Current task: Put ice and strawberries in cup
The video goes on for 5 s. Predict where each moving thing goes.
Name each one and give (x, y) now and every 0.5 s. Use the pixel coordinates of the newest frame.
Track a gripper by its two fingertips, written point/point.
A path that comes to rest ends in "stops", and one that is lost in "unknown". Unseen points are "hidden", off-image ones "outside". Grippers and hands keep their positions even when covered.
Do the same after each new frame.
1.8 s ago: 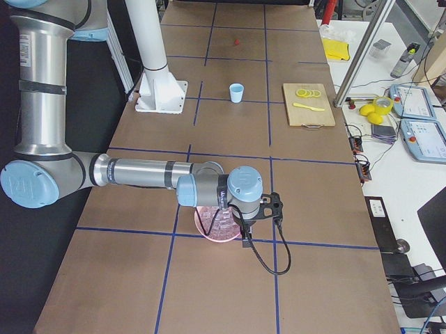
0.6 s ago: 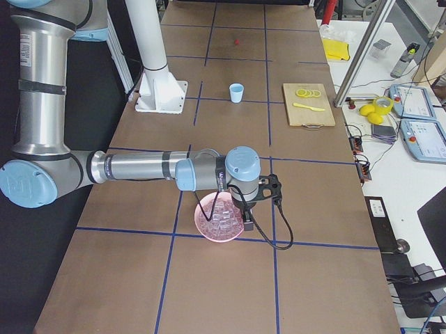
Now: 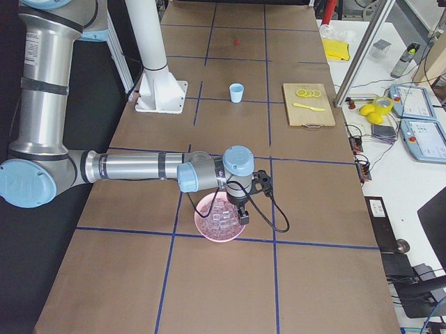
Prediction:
robot's right gripper: (235, 200)/(242, 221) (235, 200)/(244, 217) (233, 200)/(241, 214) (231, 201)/(238, 211) (230, 204)/(235, 211) (228, 206)/(233, 214) (227, 207)/(232, 215) (226, 206)/(232, 215) (226, 207)/(231, 216) (223, 208)/(229, 217) (221, 209)/(226, 219)

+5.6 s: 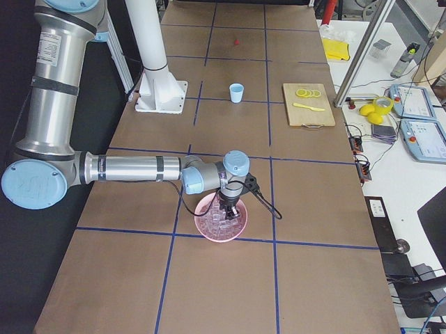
clear ice cube: (229, 216) (229, 216) (229, 216) (229, 214) (230, 204) (238, 170) (241, 128) (238, 104) (236, 96) (235, 89) (235, 85)
robot's right gripper: (222, 209)/(227, 218) (222, 209)/(227, 218) (221, 209)/(227, 218) (223, 211)/(226, 216) (226, 201)/(229, 205) (236, 168)/(238, 172) (244, 126)/(246, 130) (234, 93)/(234, 97) (230, 82)/(231, 85) (232, 80)/(232, 83) (234, 83)/(234, 86)

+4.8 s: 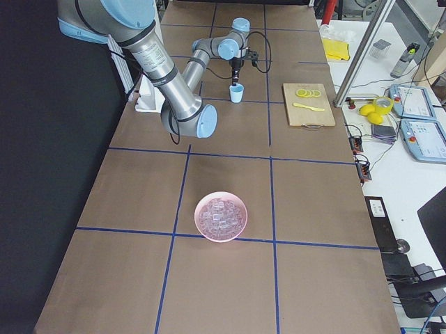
robot's right gripper: (233, 83)/(233, 85) (234, 83)/(234, 86) (234, 81)/(234, 85) (235, 77)/(236, 86) (240, 77)/(240, 88) (240, 92)/(238, 104) (238, 118)/(234, 132) (230, 155)/(227, 173) (219, 190)/(218, 210) (218, 199)/(216, 219) (214, 203)/(214, 219)

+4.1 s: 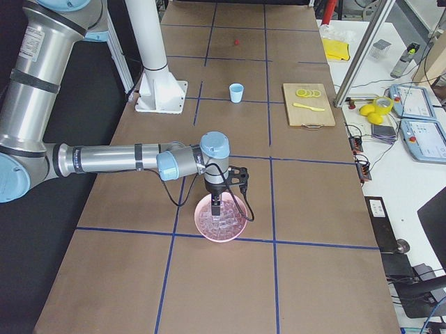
clear ice cube: (219, 219) (219, 219) (219, 219) (219, 219) (219, 219) (219, 219) (219, 219) (219, 219) (219, 218) (220, 215) (220, 205)
robot's right gripper: (218, 193)/(217, 214) (217, 201)/(216, 219) (213, 204)/(213, 218) (214, 206)/(215, 219) (218, 208)/(218, 221) (217, 208)/(217, 222) (216, 209)/(217, 222) (216, 209)/(216, 222) (215, 210)/(215, 222) (215, 213)/(215, 218) (218, 204)/(218, 208)

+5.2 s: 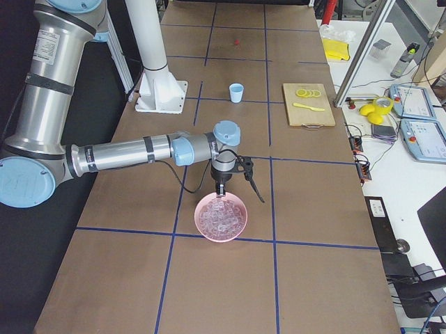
clear ice cube: (220, 195) (227, 156) (234, 117) (236, 95) (234, 89) hidden hidden hidden hidden hidden hidden
robot's right gripper: (219, 192)/(219, 197) (235, 156)/(236, 160) (239, 114)/(239, 118) (234, 89)/(234, 91) (234, 83)/(234, 85) (233, 84)/(232, 86) (235, 79)/(234, 88) (241, 84)/(239, 95) (238, 103)/(238, 116) (239, 132)/(246, 146) (241, 160)/(253, 176)

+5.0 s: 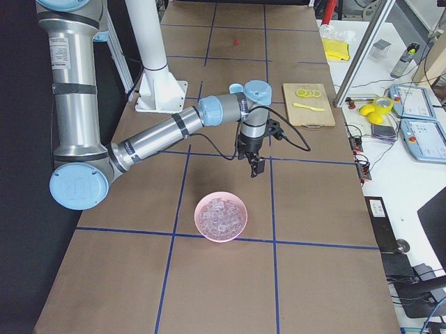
robot's right gripper: (241, 158)/(253, 174) (236, 182)/(251, 199) (228, 201)/(243, 218) (224, 214)/(238, 230) (225, 213)/(237, 227) (220, 215)/(232, 228) (218, 217)/(229, 230) (217, 220)/(228, 232) stops

